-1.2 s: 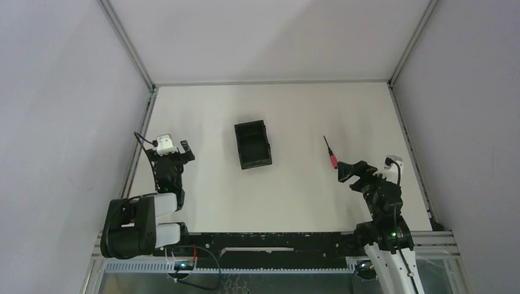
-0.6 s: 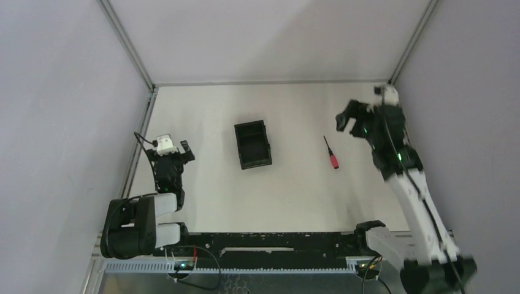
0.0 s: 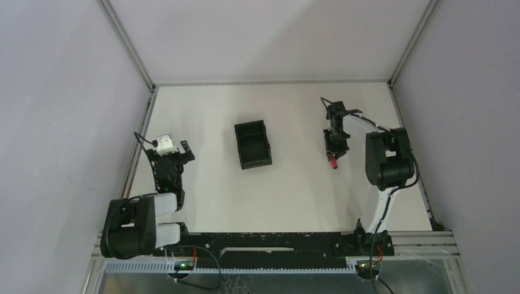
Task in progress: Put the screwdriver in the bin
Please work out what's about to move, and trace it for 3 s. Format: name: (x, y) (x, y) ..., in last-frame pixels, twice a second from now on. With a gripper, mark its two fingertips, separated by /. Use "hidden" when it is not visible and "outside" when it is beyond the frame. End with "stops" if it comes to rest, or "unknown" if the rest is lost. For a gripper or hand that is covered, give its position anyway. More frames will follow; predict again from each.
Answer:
red-handled screwdriver: (331, 153) (338, 121) (312, 127) (281, 137) (255, 146) stops
right gripper: (329, 158)/(336, 156) (335, 126)/(343, 125) (311, 131)/(317, 130) (279, 142)/(286, 139) (252, 149)/(260, 144) (254, 140)/(270, 134) (309, 145)/(324, 147)

